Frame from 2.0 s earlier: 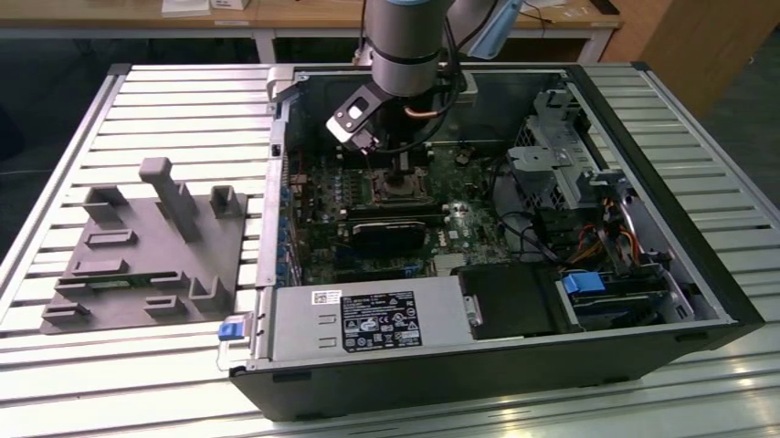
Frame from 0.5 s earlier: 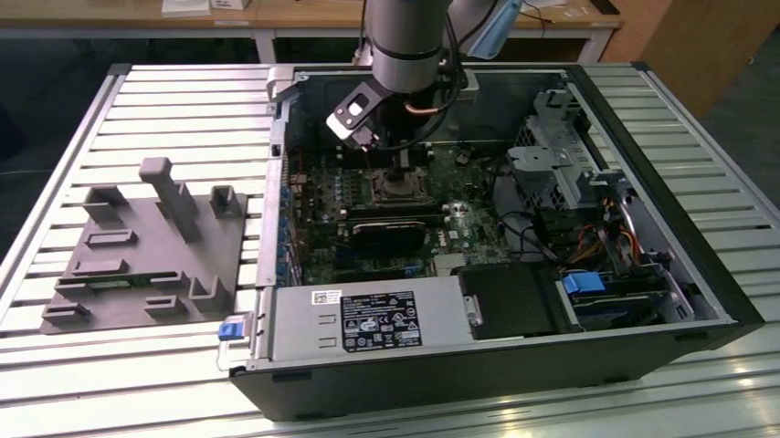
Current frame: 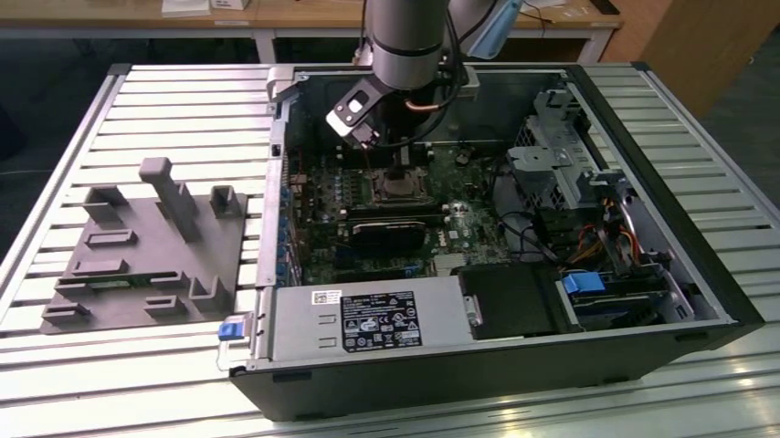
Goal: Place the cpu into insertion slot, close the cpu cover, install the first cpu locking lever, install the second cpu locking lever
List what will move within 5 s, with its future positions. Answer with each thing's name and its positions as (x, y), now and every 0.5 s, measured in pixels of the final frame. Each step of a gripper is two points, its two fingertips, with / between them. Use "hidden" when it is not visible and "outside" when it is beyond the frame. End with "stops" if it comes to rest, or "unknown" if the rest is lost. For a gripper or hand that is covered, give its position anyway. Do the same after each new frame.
gripper: (397, 184)/(396, 184) (397, 180)/(397, 180) (397, 174)/(397, 174) (398, 167)/(398, 167) (399, 161)/(399, 161) (399, 155)/(399, 155) stops

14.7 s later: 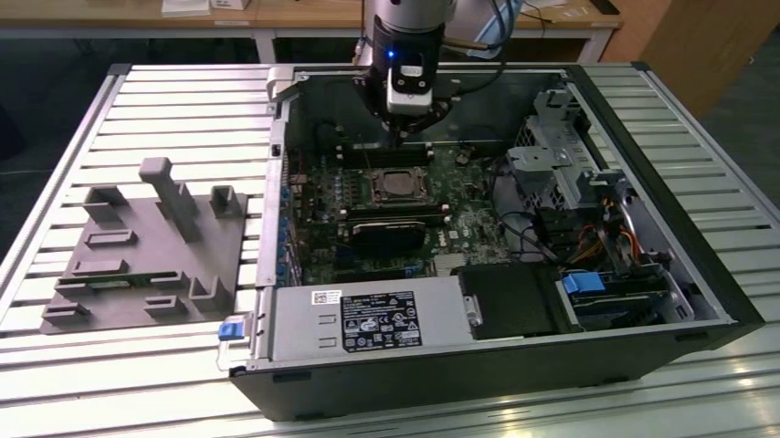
gripper: (396, 154)/(395, 154) (396, 154)/(395, 154) (395, 154)/(395, 154) (395, 155)/(395, 155) (398, 155)/(397, 155) (398, 155)/(397, 155) (397, 156)/(397, 156) (396, 157)/(396, 157) (386, 159)/(386, 159) (378, 160)/(377, 160) (370, 161)/(370, 161)

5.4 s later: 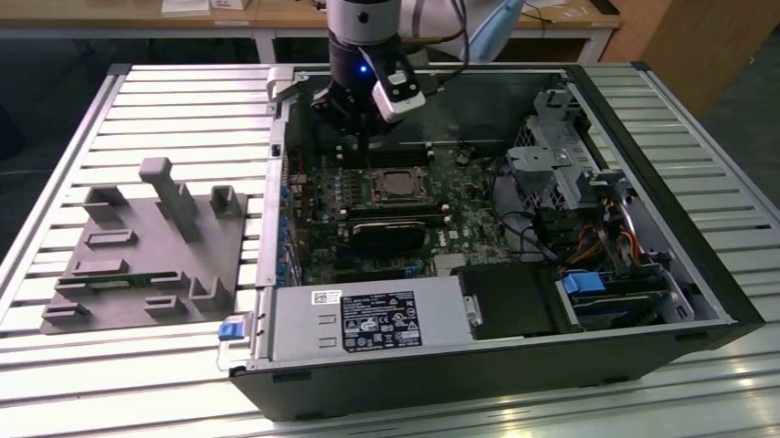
thin metal CPU locking lever: (367, 159) (367, 159) (367, 159) (367, 159) (367, 159) (369, 159) (372, 158) (385, 159) (391, 161) stops
gripper: (365, 160)/(365, 160) (359, 160)/(359, 160) (356, 159)/(355, 159) (355, 155)/(354, 155) (354, 152)/(354, 152) (359, 151)/(359, 151) (369, 151)/(369, 151) (376, 151)/(376, 151) stops

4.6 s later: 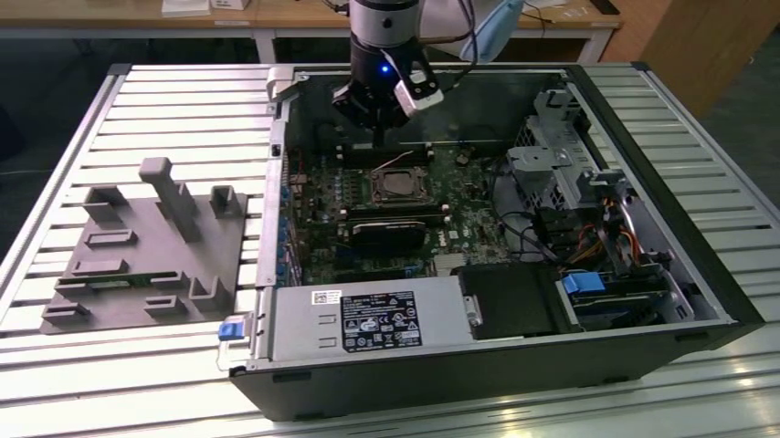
gripper: (378, 150)/(378, 150) (378, 153)/(378, 153) (382, 154)/(382, 154) (385, 155)/(385, 155) (387, 157)/(386, 157) (388, 159)/(388, 159) (391, 160)/(390, 160) (394, 160)/(394, 160) stops

